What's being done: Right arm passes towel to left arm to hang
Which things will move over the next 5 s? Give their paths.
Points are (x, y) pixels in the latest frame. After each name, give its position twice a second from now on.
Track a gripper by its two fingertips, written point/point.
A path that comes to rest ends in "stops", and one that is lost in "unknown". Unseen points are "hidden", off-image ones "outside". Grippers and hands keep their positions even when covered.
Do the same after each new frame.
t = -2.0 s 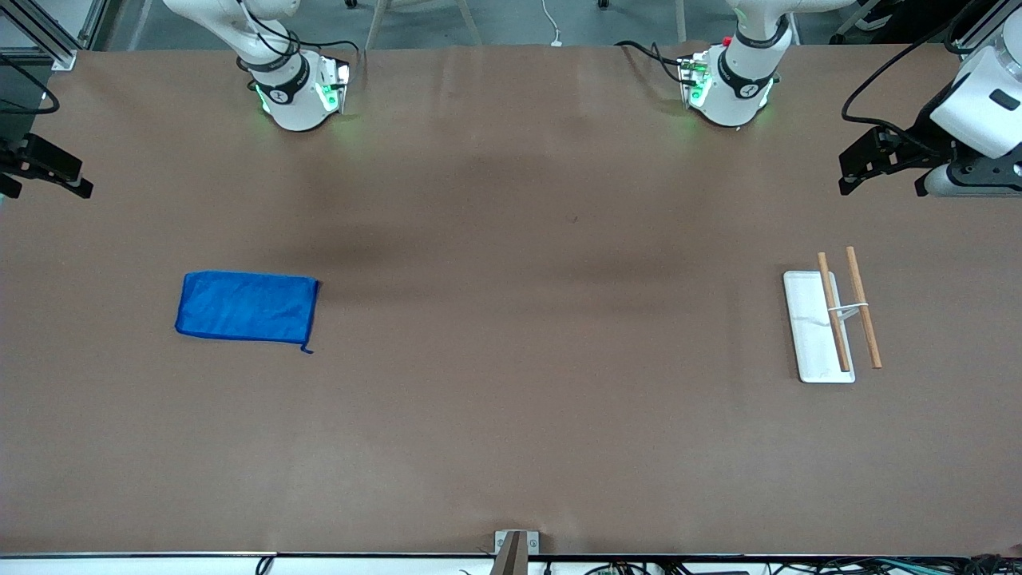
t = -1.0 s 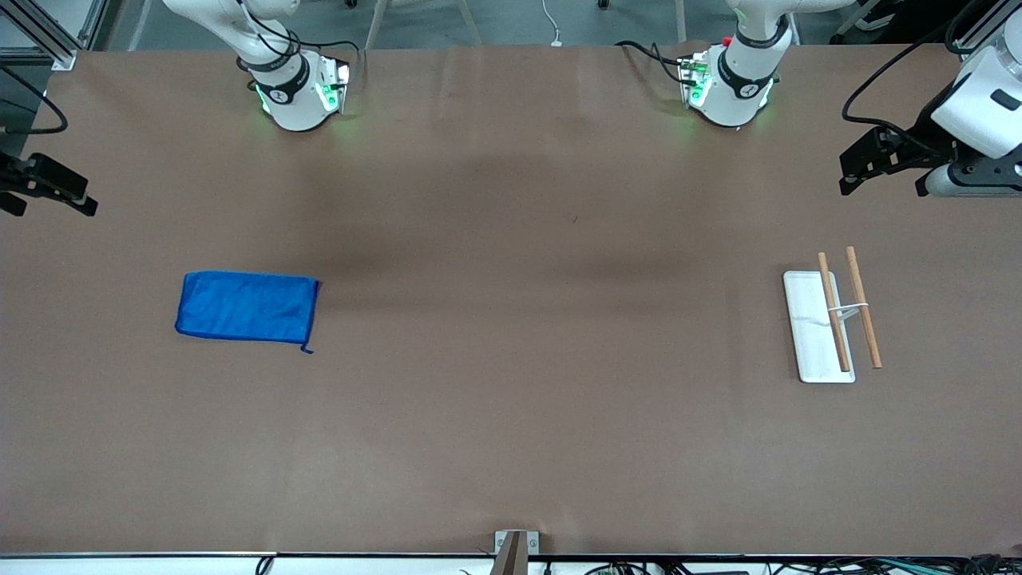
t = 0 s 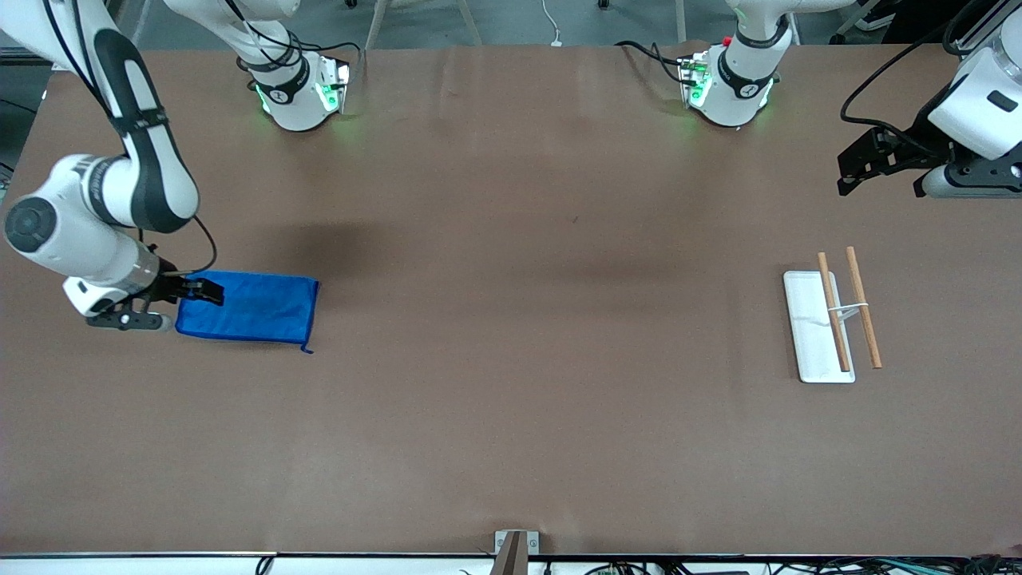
blue towel: (248, 307) (248, 307) (248, 307) (248, 307) (252, 307) (260, 301) (281, 284) (373, 270) (469, 256) (542, 210) (571, 156)
robot's left gripper: (843, 191)/(912, 192) (840, 191)/(909, 193) (837, 196)/(906, 198) (838, 196)/(907, 198) (838, 196)/(907, 198) (838, 196)/(907, 198) (838, 196)/(907, 198) (810, 199)/(874, 205) (714, 170)/(753, 196) (673, 175)/(682, 218) (658, 182)/(645, 219)
robot's right gripper: (174, 299)/(217, 300) (206, 302)/(245, 304) (212, 307)/(250, 309) (219, 309)/(250, 310) (231, 309)/(237, 309) (237, 295)/(243, 295) (263, 282)/(269, 282) (359, 267)/(363, 267) (461, 250)/(463, 249) (541, 203)/(543, 201) (573, 139)/(573, 134)

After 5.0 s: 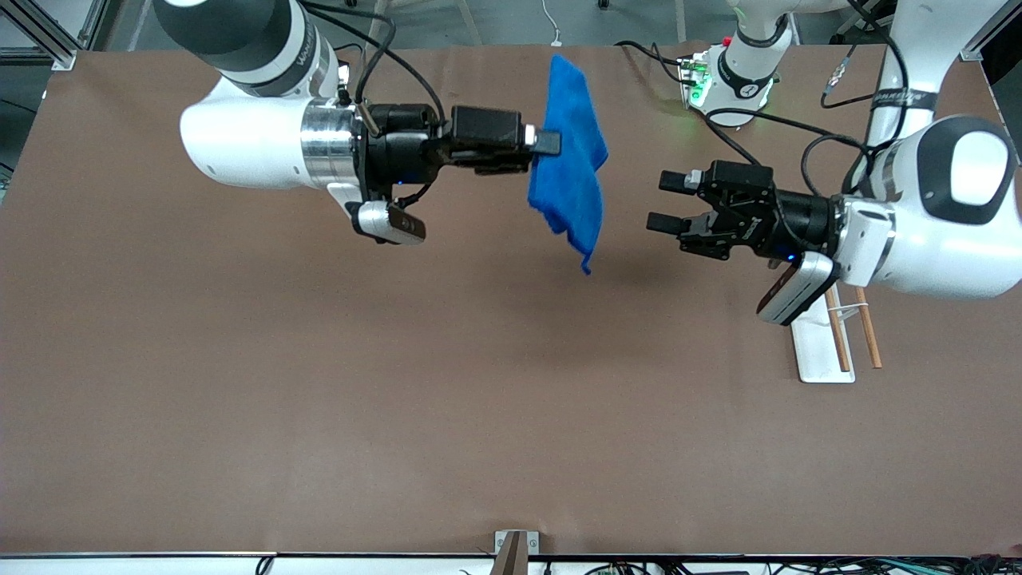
blue towel: (570, 158) (579, 135) (596, 151) (607, 155) (603, 192) (648, 232) (684, 267) (758, 276) (793, 281) (836, 288) (858, 290)
robot's left gripper: (660, 181)/(648, 218) (631, 169)/(613, 204) (616, 150)/(600, 185) (630, 157)/(621, 173) (649, 179)/(648, 181) (659, 194)/(658, 197) (706, 234)/(706, 236) (765, 253)/(766, 254) (823, 265)/(825, 265) (864, 273)/(867, 273) (892, 275)/(894, 275)
robot's right gripper: (570, 147)/(570, 143) (583, 121)/(580, 116) (598, 141)/(596, 136) (600, 143)/(599, 139) (582, 182)/(574, 169) (515, 261)/(519, 252) (421, 305)/(435, 303) (286, 326)/(316, 321) (142, 318)/(189, 318) (57, 250)/(114, 255) (9, 170)/(74, 175)

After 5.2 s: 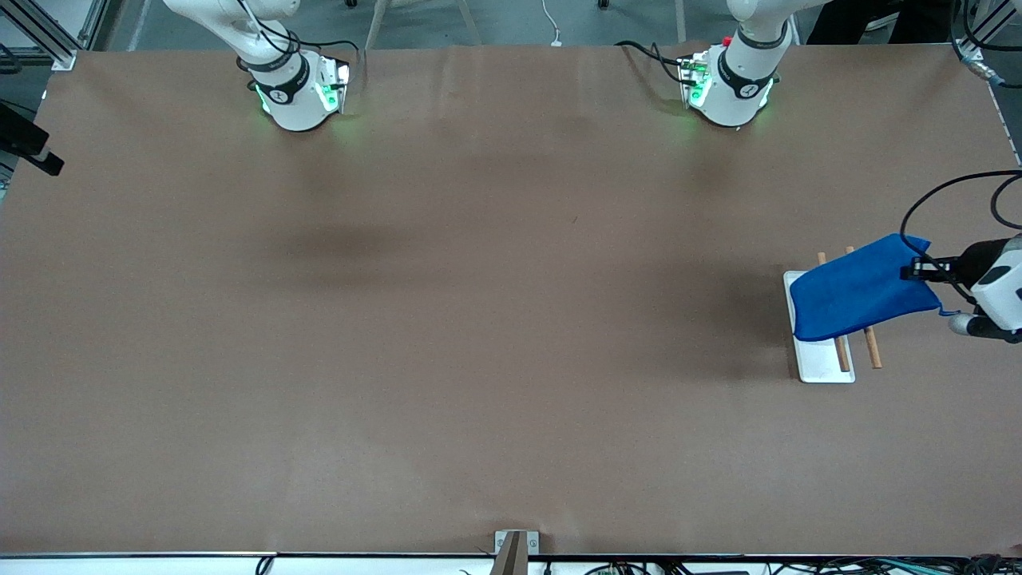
blue towel: (861, 289) (870, 291) (869, 294) (876, 294) (850, 299) (834, 302) stops
robot's left gripper: (902, 274)/(905, 274) (925, 278)/(927, 279) (919, 285)/(921, 285) (936, 285)/(938, 286) (925, 289)/(942, 292) (939, 294)/(990, 302) (933, 295)/(996, 303) (890, 272)/(957, 277) (864, 251)/(937, 258) (844, 197)/(913, 203) (851, 176)/(919, 178)
robot's right gripper: outside/(60, 170) (0, 179)/(67, 184) (9, 188)/(75, 193) (11, 190)/(77, 194) (15, 191)/(81, 195) stops

